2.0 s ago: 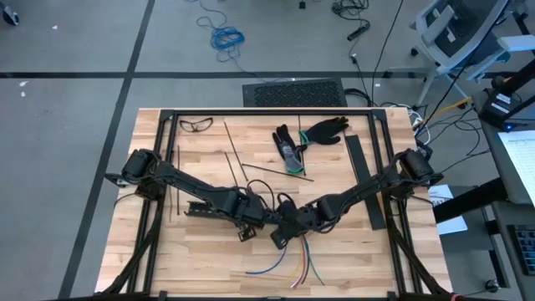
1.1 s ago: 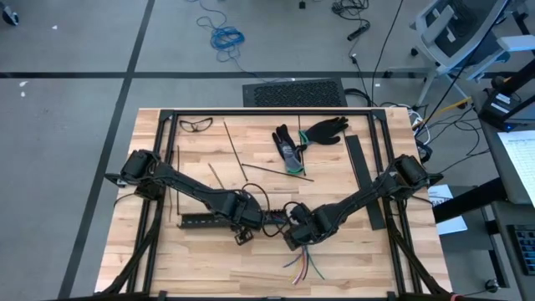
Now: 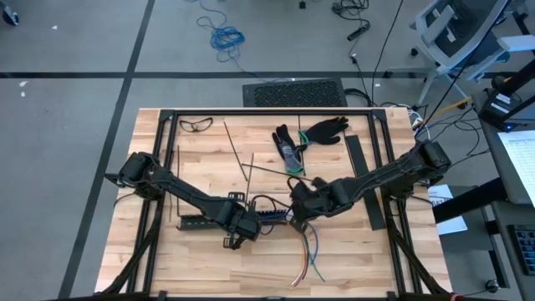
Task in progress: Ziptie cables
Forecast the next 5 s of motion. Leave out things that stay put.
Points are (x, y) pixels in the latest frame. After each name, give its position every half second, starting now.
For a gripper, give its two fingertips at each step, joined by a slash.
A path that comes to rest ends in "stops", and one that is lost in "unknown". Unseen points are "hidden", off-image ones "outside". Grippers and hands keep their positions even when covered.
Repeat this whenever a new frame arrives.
black slotted cable duct: (232, 220) (232, 218) (232, 219) (233, 220) (232, 221) (234, 218) (237, 214) (240, 212) (246, 209) stops
bundle of coloured cables: (303, 237) (303, 237) (303, 237) (303, 237) (303, 235) (303, 235) (302, 237) (301, 243) (301, 250) stops
black zip tie: (248, 183) (243, 182) (237, 183) (237, 183) (237, 183) (238, 186) (238, 192) (240, 197) (251, 189) stops
robot's left gripper: (240, 219)/(240, 220) (239, 219)/(239, 220) (239, 219)/(239, 221) (240, 219)/(240, 221) (240, 220)/(241, 221) (241, 216)/(242, 218) (235, 219)/(235, 221) (234, 216)/(234, 217) (245, 209)/(245, 210) (254, 201)/(253, 203) (252, 201)/(252, 202)
robot's right gripper: (297, 206)/(297, 206) (285, 212)/(287, 209) (286, 213)/(288, 205) (281, 212)/(282, 206) (280, 208)/(281, 205) (286, 207)/(286, 207) (288, 214)/(288, 214) (291, 226)/(291, 226) (295, 233)/(295, 233) (298, 238)/(298, 238) (298, 238)/(298, 238)

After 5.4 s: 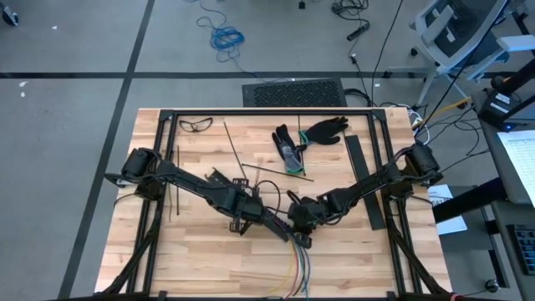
black slotted cable duct: (249, 205) (247, 211) (245, 216) (245, 214) (246, 208) (250, 207) (246, 205) stops
bundle of coloured cables: (296, 250) (299, 246) (304, 236) (306, 230) (306, 231) (308, 237) (304, 232) (305, 220) stops
black zip tie: (254, 191) (249, 193) (245, 194) (244, 191) (245, 186) (252, 186) (248, 178) (242, 183) stops
robot's left gripper: (244, 203)/(244, 203) (241, 210)/(241, 210) (248, 221)/(248, 221) (245, 217)/(245, 217) (249, 209)/(249, 209) (251, 199)/(251, 199) (250, 205)/(250, 205) (250, 210)/(250, 210) (245, 209)/(245, 209) (230, 203)/(230, 203) (233, 202)/(233, 202)
robot's right gripper: (296, 230)/(296, 230) (300, 223)/(300, 223) (300, 208)/(300, 208) (299, 207)/(299, 207) (302, 212)/(302, 212) (304, 220)/(304, 220) (300, 207)/(300, 207) (298, 197)/(298, 197) stops

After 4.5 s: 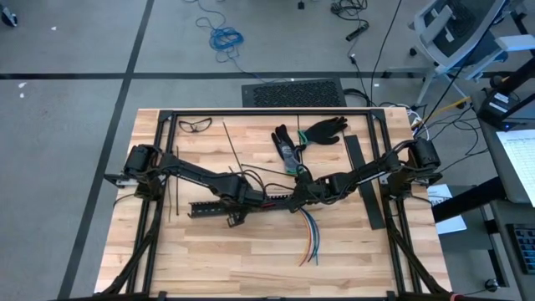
robot's left gripper: (230, 203)/(230, 203) (233, 202)/(233, 202) (251, 200)/(252, 207) (254, 199)/(256, 207) (253, 201)/(255, 208) (258, 194)/(262, 201) (255, 201)/(259, 209) (253, 204)/(256, 211) (259, 197)/(263, 204) (255, 198)/(258, 205) (256, 197)/(258, 202)

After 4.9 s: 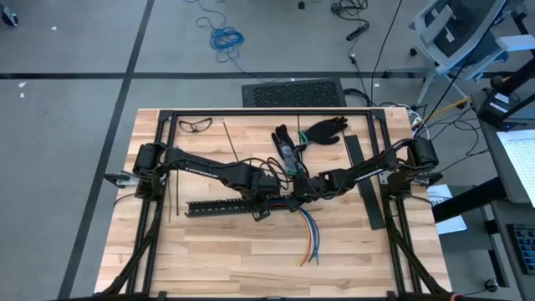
black slotted cable duct: (239, 206) (239, 206) (239, 206) (238, 204) (236, 203) (234, 203) (232, 204) (231, 208) (230, 213) (227, 216) (226, 217)
robot's left gripper: (255, 197)/(258, 202) (256, 200)/(258, 205) (259, 199)/(261, 204) (255, 201)/(257, 205) (254, 202)/(255, 206) (251, 204)/(251, 204) (252, 204)/(252, 204) (253, 205)/(253, 205) (256, 212)/(256, 212) stops
robot's right gripper: (295, 199)/(295, 198) (295, 198)/(295, 198) (295, 198)/(295, 198) (295, 198)/(295, 198) (294, 198)/(294, 198) (295, 199)/(295, 199) (284, 200)/(287, 198) (276, 198)/(281, 193) (276, 200)/(279, 194) (271, 200)/(274, 194) (269, 200)/(271, 197)

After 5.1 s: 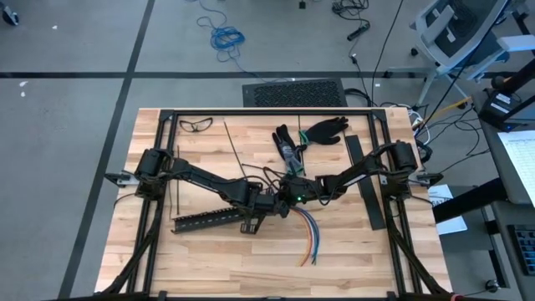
black slotted cable duct: (226, 217) (227, 201) (230, 197) (237, 194) (244, 192) (250, 196) (252, 199) (240, 218) (244, 194) (251, 187) (257, 188)
bundle of coloured cables: (304, 217) (304, 223) (304, 232) (303, 240) (302, 247) (302, 250) (304, 254) (307, 258) (304, 238) (308, 224) (315, 215)
black zip tie: hidden hidden hidden hidden hidden (273, 191) (273, 193) (265, 201) (270, 178) hidden hidden
black zip tie: (178, 180) (178, 153) (178, 147) stops
robot's left gripper: (257, 212)/(257, 212) (254, 206)/(254, 206) (255, 203)/(255, 203) (258, 200)/(258, 200) (260, 196)/(260, 196) (254, 189)/(254, 189) (246, 177)/(246, 177) (268, 184)/(268, 184) (274, 163)/(274, 163) (264, 145)/(264, 145) (256, 184)/(256, 184)
robot's right gripper: (269, 199)/(271, 198) (274, 205)/(274, 205) (277, 216)/(277, 216) (280, 225)/(280, 225) (283, 229)/(283, 229) (286, 231)/(286, 231) (288, 236)/(288, 236) (288, 236)/(288, 236) (286, 212)/(286, 212) (322, 180)/(322, 180) (315, 184)/(315, 184)

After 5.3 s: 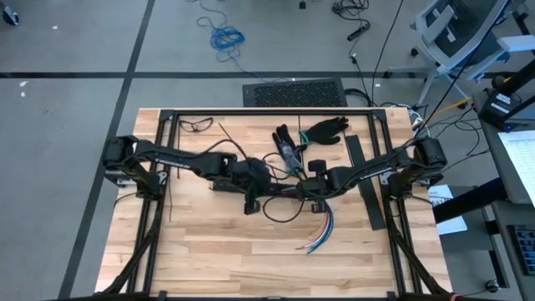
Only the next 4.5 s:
black slotted cable duct: (260, 189) (258, 195) stops
robot's left gripper: (268, 193)/(268, 193) (269, 192)/(269, 195) (271, 194)/(271, 202) (272, 193)/(273, 198) (271, 197)/(271, 202) (272, 202)/(272, 207) (271, 203)/(271, 203) (260, 200)/(260, 200) (248, 196)/(248, 196) (250, 195)/(250, 195)
robot's right gripper: (311, 186)/(311, 186) (308, 191)/(308, 191) (306, 192)/(306, 192) (306, 191)/(306, 191) (305, 190)/(305, 190) (304, 187)/(304, 187) (304, 186)/(304, 186) (305, 187)/(305, 187) (305, 192)/(305, 192) (305, 195)/(305, 195)

